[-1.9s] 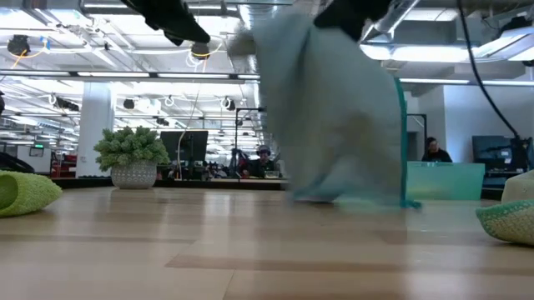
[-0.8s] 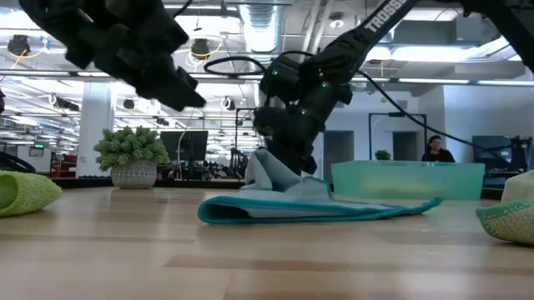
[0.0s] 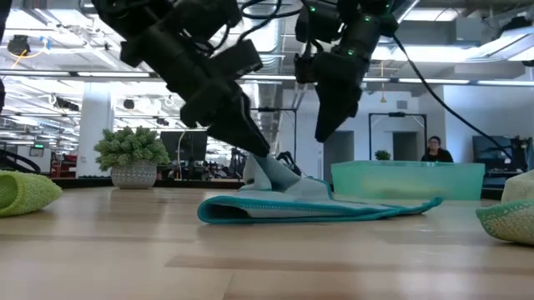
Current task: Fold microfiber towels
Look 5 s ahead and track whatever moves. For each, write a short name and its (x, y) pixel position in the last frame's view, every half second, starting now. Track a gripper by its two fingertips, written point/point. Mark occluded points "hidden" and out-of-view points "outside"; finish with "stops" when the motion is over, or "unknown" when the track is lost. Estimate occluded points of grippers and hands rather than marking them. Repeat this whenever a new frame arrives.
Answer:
light blue towel with teal trim: (299, 198) (299, 199) (292, 194) (246, 185) (218, 190) (207, 191) (204, 191) stops
robot's left gripper: (270, 151)/(269, 157) (254, 173)/(253, 178) (247, 142)/(247, 142) (192, 130)/(192, 130) (120, 165)/(118, 165) (128, 138)/(108, 141) (214, 124)/(200, 123) (267, 162)/(267, 163) (266, 180)/(264, 181) (263, 184)/(259, 187) (280, 165)/(278, 167)
robot's right gripper: (318, 138)/(320, 141) (340, 159)/(341, 160) (350, 162)/(351, 162) (323, 209)/(323, 209) (346, 203)/(345, 202) (365, 168)/(363, 168) (358, 185)/(357, 186) (353, 189)/(356, 191) (346, 183)/(355, 190) (338, 207)/(348, 213) (347, 202)/(347, 202)

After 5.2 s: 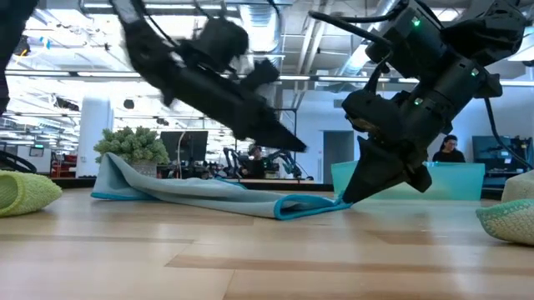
light blue towel with teal trim: (202, 192) (206, 192) (213, 192) (199, 165) (185, 135) (172, 155) (197, 181) (208, 183) (199, 192) (196, 193) (194, 193)
robot's left gripper: (307, 148)/(308, 150) (320, 202)/(322, 205) (306, 183)/(306, 183) (220, 100)/(220, 100) outside (205, 50)/(205, 50) (288, 160)/(288, 160) (314, 152)/(314, 152) (312, 198)/(312, 198) (307, 203)/(307, 203) (305, 203)/(305, 203)
robot's right gripper: (346, 200)/(346, 200) (346, 202)/(346, 202) (352, 208)/(352, 208) (352, 208)/(352, 208) (350, 206)/(350, 206) (344, 203)/(344, 203) (337, 197)/(337, 197) (339, 197)/(339, 197) (335, 194)/(335, 194) stops

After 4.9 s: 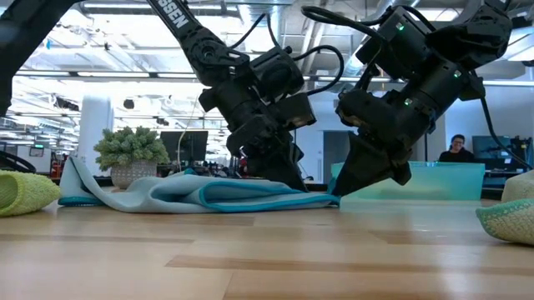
light blue towel with teal trim: (194, 193) (194, 193) (198, 193) (201, 193) (203, 193) (206, 193) (204, 194) (206, 193) (209, 175) (215, 119) (269, 82)
robot's left gripper: (306, 203)/(306, 203) (304, 205)/(303, 205) (304, 205)/(303, 205) (303, 206)/(303, 206) (306, 204)/(306, 204) (257, 152)/(250, 148) (263, 164)/(250, 173) (251, 206)/(237, 217) (282, 120)/(282, 120) outside outside
robot's right gripper: (334, 192)/(336, 194) (322, 156)/(328, 163) (333, 191)/(346, 201) (318, 199)/(333, 211) (330, 210)/(331, 211) (325, 200)/(325, 200) (322, 199)/(322, 199) (321, 199)/(322, 199) (313, 187)/(313, 187) (285, 70)/(285, 71) outside

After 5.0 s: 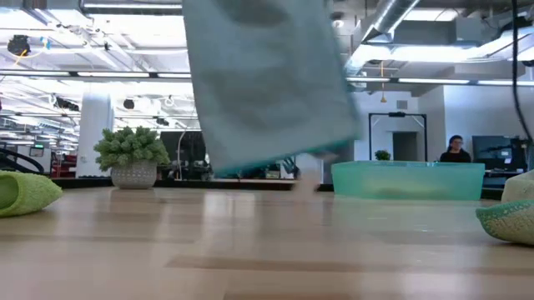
light blue towel with teal trim: (269, 82) (234, 104) (244, 76) (225, 148) (214, 175) (208, 183) (203, 187) stops
robot's left gripper: outside outside outside (170, 96)/(170, 96) (155, 116)/(155, 116) (162, 145)/(162, 145) (162, 146)/(162, 146) (160, 141)/(160, 141) (157, 140)/(157, 140) stops
robot's right gripper: outside outside outside (295, 112)/(296, 113) (325, 140)/(325, 150) (304, 198)/(295, 171) (298, 175)/(293, 144) (291, 177)/(285, 148) (280, 190)/(271, 164) (278, 187)/(272, 165) (276, 169)/(272, 152)

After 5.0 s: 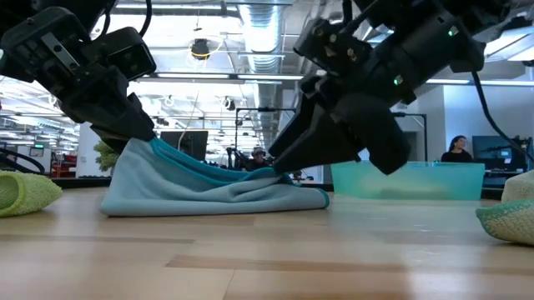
light blue towel with teal trim: (200, 186) (200, 185) (200, 185) (199, 182) (225, 150) (251, 117) (259, 136) (260, 188) (225, 196) stops
robot's left gripper: (154, 139)/(154, 139) (155, 135)/(155, 135) (152, 135)/(152, 135) (155, 130)/(155, 130) (190, 55)/(190, 55) (246, 9)/(246, 9) (220, 69)/(220, 69) (157, 149)/(154, 147) (54, 23)/outside (216, 173)/(215, 173) (235, 193)/(235, 193)
robot's right gripper: (276, 169)/(272, 152) (279, 181)/(275, 163) (275, 180)/(273, 167) (270, 177)/(270, 173) (285, 99)/(285, 99) (297, 52)/(297, 52) (330, 94)/(330, 94) (332, 145)/(327, 146) (317, 117)/(313, 130) (293, 157)/(293, 157) (263, 190)/(263, 190)

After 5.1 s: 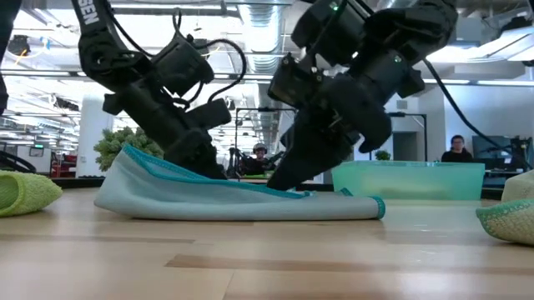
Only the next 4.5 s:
light blue towel with teal trim: (225, 196) (238, 196) (246, 205) (225, 205) (208, 205) (206, 206) (203, 206) (194, 206) (209, 204) (225, 205)
robot's left gripper: (235, 195)/(235, 195) (227, 200)/(227, 200) (227, 201)/(227, 201) (225, 202)/(225, 202) (225, 199)/(225, 199) (213, 140)/(213, 140) (166, 203)/(166, 203) (143, 199)/(143, 199) (174, 154)/(174, 154) (175, 210)/(175, 210)
robot's right gripper: (265, 192)/(265, 192) (304, 199)/(304, 199) (296, 174)/(296, 174) (306, 210)/(306, 210) (338, 147)/(338, 147) (302, 161)/(302, 161) (274, 184)/(274, 184) (301, 208)/(301, 208) (283, 161)/(283, 161) (279, 198)/(279, 198)

